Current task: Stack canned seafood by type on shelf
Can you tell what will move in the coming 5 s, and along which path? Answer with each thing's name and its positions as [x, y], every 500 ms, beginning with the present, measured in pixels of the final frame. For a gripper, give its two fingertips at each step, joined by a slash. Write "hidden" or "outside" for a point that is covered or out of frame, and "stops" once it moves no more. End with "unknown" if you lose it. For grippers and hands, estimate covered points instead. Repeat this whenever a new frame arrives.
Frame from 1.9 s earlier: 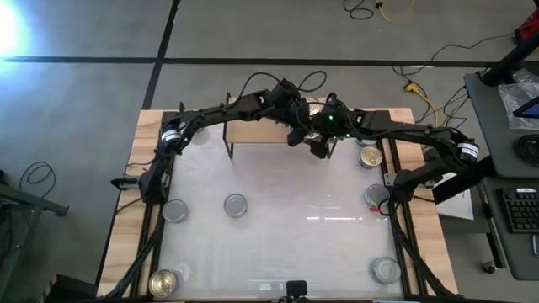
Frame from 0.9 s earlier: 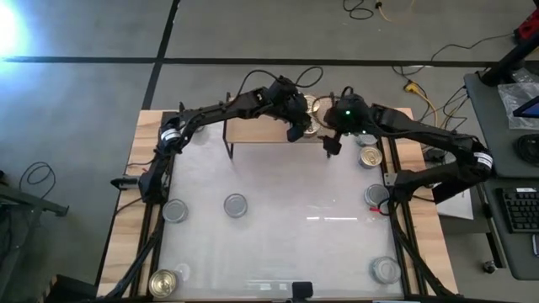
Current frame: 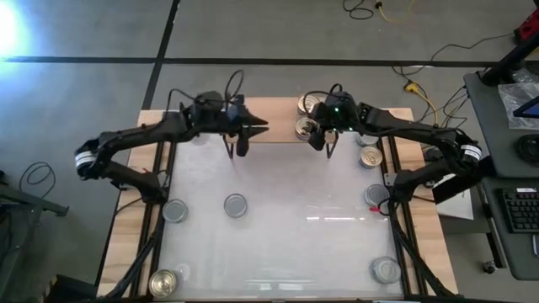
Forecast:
gold pull-tab can: [371, 157] [371, 157] [371, 157] [371, 157] [371, 157] hidden hidden hidden hidden hidden [319, 210]
robot's left gripper: [268, 124]/[269, 128] [262, 131]/[263, 135] [260, 129]/[261, 133] [259, 129]/[260, 133] [264, 156]/[264, 161] [260, 196]/[258, 201] [246, 225]/[245, 230] [243, 234]/[242, 239] [243, 233]/[242, 239] [245, 230]/[244, 235] [264, 220]/[265, 228]
robot's right gripper: [303, 127]/[307, 118] [306, 125]/[309, 119] [306, 126]/[309, 119] [304, 123]/[307, 114] [332, 132]/[337, 121] [353, 171]/[361, 164] [361, 166]/[363, 164] [369, 159]/[369, 159] [366, 167]/[366, 167] [337, 200]/[337, 200] [337, 210]/[337, 210]

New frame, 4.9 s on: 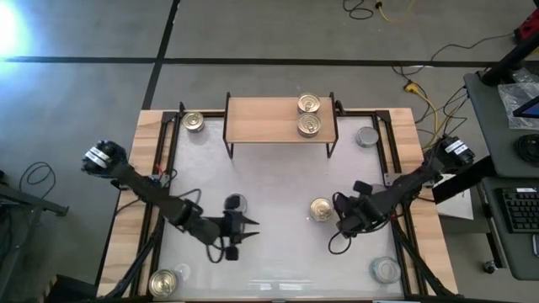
gold pull-tab can: [321, 210] [311, 210] [311, 210] [310, 209] [308, 207] stops
robot's left gripper: [260, 225]/[260, 232] [276, 208]/[277, 221] [295, 204]/[292, 217] [298, 221]/[293, 233] [293, 207]/[290, 220] [297, 203]/[295, 215] [284, 198]/[282, 210] [275, 203]/[275, 215] [283, 189]/[284, 202] [279, 198]/[279, 211] [279, 197]/[279, 210]
robot's right gripper: [346, 208]/[346, 207] [326, 213]/[326, 213] [324, 226]/[329, 214] [318, 216]/[323, 202] [321, 218]/[326, 202] [317, 212]/[322, 194] [326, 213]/[330, 193] [320, 213]/[323, 193] [322, 205]/[325, 184] [313, 210]/[316, 189] [313, 210]/[316, 187]

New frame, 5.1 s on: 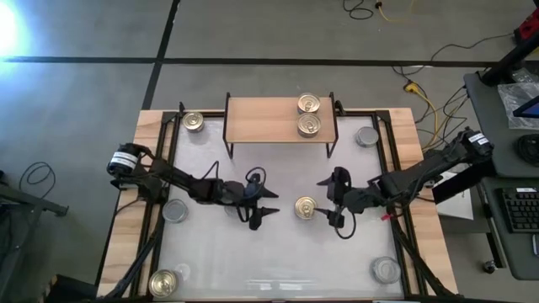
gold pull-tab can: [306, 208] [306, 208] [306, 208] [305, 210] [304, 211] [299, 207] [297, 206] [295, 206] [295, 207] [300, 208] [305, 207]
robot's left gripper: [279, 198]/[280, 210] [276, 198]/[278, 211] [286, 198]/[287, 211] [295, 200]/[297, 212] [294, 197]/[295, 210] [283, 190]/[285, 202] [288, 189]/[291, 201] [282, 194]/[284, 207] [281, 189]/[284, 201] [286, 196]/[289, 207] [287, 185]/[290, 197]
robot's right gripper: [314, 208]/[317, 185] [320, 214]/[322, 192] [317, 220]/[320, 199] [306, 222]/[308, 201] [310, 229]/[310, 207] [314, 219]/[315, 197] [308, 210]/[312, 189] [311, 216]/[313, 194] [296, 216]/[300, 196] [296, 221]/[298, 200] [307, 219]/[307, 197]

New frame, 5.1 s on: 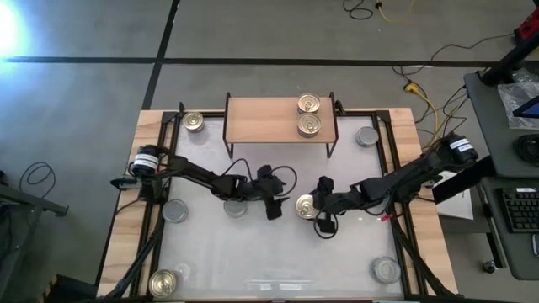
gold pull-tab can: [307, 207] [306, 210] [308, 172] [312, 120] [310, 119] [312, 116] [311, 118] stops
robot's left gripper: [287, 185]/[290, 198] [267, 195]/[269, 209] [262, 205]/[259, 220] [271, 153]/[270, 168] [286, 128]/[282, 142] [306, 101]/[304, 113] [315, 101]/[313, 113] [312, 106]/[310, 117] stops
robot's right gripper: [307, 219]/[307, 198] [308, 225]/[305, 204] [307, 177]/[304, 155] [311, 128]/[309, 110] [311, 128]/[307, 110] [311, 126]/[307, 110] [312, 128]/[307, 111] [312, 127]/[308, 109] [314, 124]/[310, 105] [317, 125]/[315, 106] [318, 125]/[315, 106]

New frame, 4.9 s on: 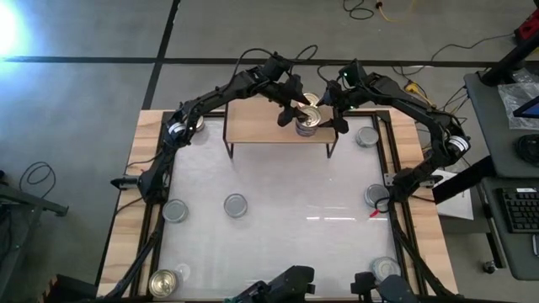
robot's left gripper: [309, 108]/[307, 119] [307, 107]/[305, 118] [310, 103]/[307, 114] [309, 109]/[307, 118] [289, 129]/[287, 134] [283, 118]/[283, 122] [250, 162]/[249, 167] [222, 203]/[223, 207] [192, 249]/[193, 253] [154, 283]/[156, 287] [192, 264]/[192, 269]
robot's right gripper: [318, 125]/[315, 106] [318, 125]/[315, 106] [318, 126]/[315, 107] [321, 123]/[318, 102] [322, 124]/[322, 102] [316, 137]/[316, 113] [308, 173]/[300, 146] [308, 218]/[297, 192] [292, 243]/[283, 220] [290, 272]/[280, 247] [292, 287]/[283, 260]

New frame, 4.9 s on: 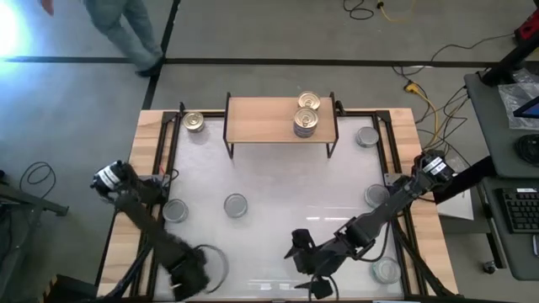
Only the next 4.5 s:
robot's left gripper: [179, 270]/[180, 275] [229, 247]/[229, 252] [207, 230]/[208, 234] [225, 246]/[225, 250] [224, 243]/[224, 248] [230, 248]/[229, 253] [227, 246]/[227, 251] [232, 245]/[232, 250] [234, 242]/[234, 246] [233, 245]/[233, 250]
robot's right gripper: [295, 287]/[285, 260] [281, 280]/[275, 252] [262, 271]/[265, 247] [245, 261]/[250, 237] [252, 263]/[254, 239] [244, 262]/[248, 238] [249, 267]/[250, 243] [245, 269]/[245, 245] [242, 265]/[241, 242] [242, 263]/[241, 239]

